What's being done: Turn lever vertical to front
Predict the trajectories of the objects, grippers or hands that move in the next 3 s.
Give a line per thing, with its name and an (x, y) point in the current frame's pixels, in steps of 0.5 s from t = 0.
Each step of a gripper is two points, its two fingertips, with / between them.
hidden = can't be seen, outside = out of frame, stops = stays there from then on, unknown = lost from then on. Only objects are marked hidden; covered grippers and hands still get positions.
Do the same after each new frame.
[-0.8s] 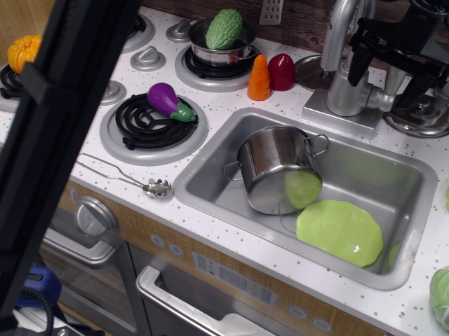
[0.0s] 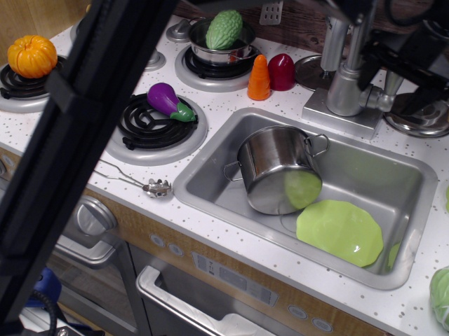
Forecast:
silver faucet lever: (391, 83) (391, 83) (391, 83) (388, 89) (384, 99) (380, 108) (377, 114)
black gripper: (362, 90)/(407, 115) (371, 78)/(409, 98) (379, 66)/(412, 82) (377, 75)/(409, 89) (368, 97)/(404, 111) (359, 120)/(398, 132) (354, 133)/(395, 146)

